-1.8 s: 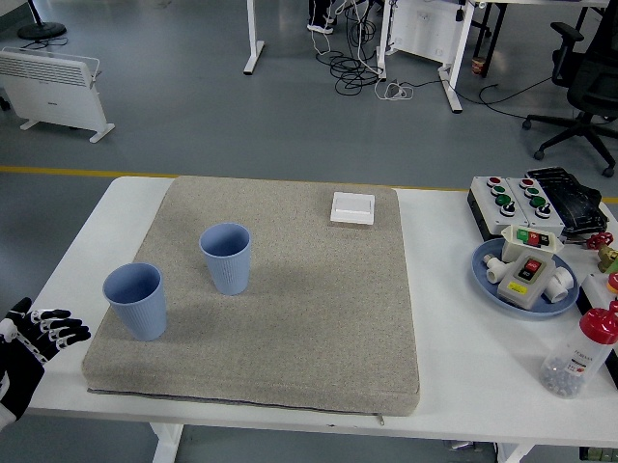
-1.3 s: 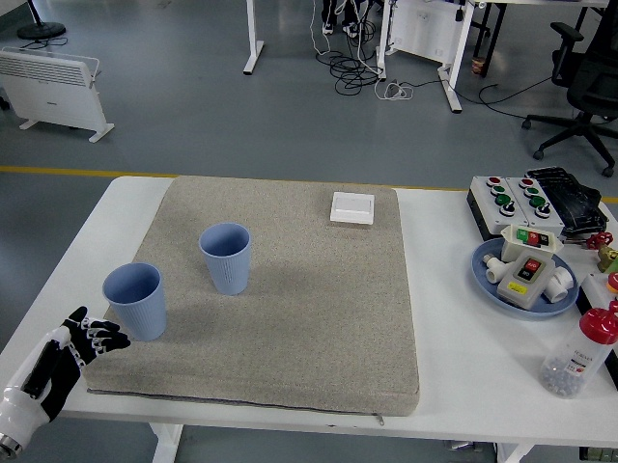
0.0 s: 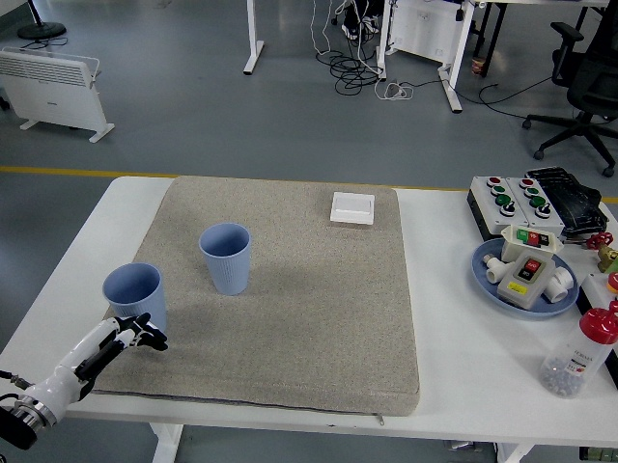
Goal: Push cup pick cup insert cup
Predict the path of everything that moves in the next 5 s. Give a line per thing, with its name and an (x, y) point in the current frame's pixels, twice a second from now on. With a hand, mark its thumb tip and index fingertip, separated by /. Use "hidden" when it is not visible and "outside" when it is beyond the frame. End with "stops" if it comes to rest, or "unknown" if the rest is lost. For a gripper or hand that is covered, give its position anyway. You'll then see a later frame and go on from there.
blue ribbed cup: (137, 301) (137, 297) (140, 288) (149, 274) (154, 263) (157, 257) (161, 250) (162, 246) (163, 239) (166, 234) (168, 232)
black and white robot hand: (148, 315)/(166, 339) (141, 310)/(157, 333) (143, 299)/(158, 321) (155, 282)/(169, 304) (161, 269)/(173, 291) (165, 260)/(178, 284) (173, 256)/(184, 279) (173, 251)/(183, 274) (171, 240)/(182, 262) (173, 231)/(184, 253) (177, 229)/(189, 251)

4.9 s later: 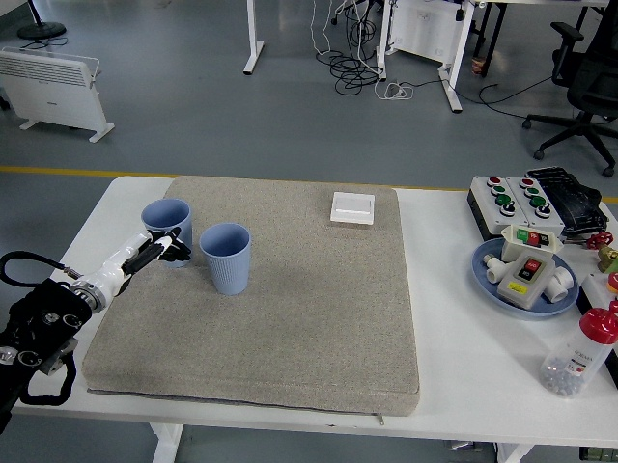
blue ribbed cup: (226, 258) (226, 258) (226, 258) (226, 258) (226, 258) (226, 258) (226, 257) (228, 250) (195, 195) (167, 174) (159, 187)
black and white robot hand: (179, 230)/(190, 252) (172, 227)/(183, 249) (147, 181)/(163, 202) (238, 193)/(247, 189) (275, 262)/(275, 196) (251, 275)/(259, 214) (232, 275)/(253, 225) (231, 266)/(252, 222) (201, 210)/(214, 162) (175, 189)/(182, 139) (167, 200)/(173, 152)

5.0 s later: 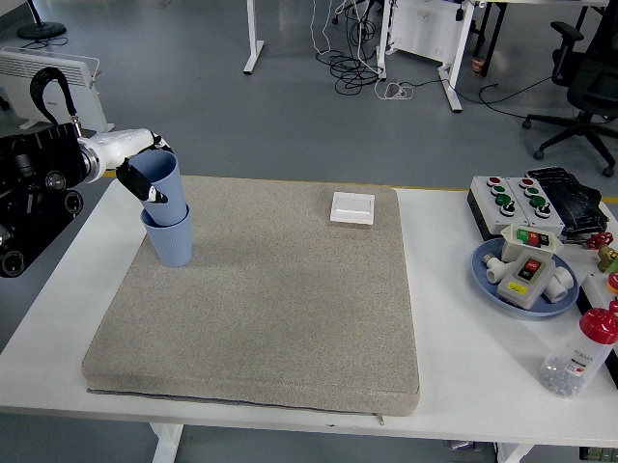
blue ribbed cup: (159, 187) (159, 189) (166, 223) stops
black and white robot hand: (167, 200)/(173, 152) (168, 202)/(172, 154) (181, 204)/(167, 143) (166, 129)/(153, 78) (50, 73)/(74, 80) (0, 185)/(9, 152) (0, 257)/(0, 216) (0, 285)/(2, 240) (0, 283)/(13, 243) (0, 273)/(30, 245) (0, 272)/(35, 245)

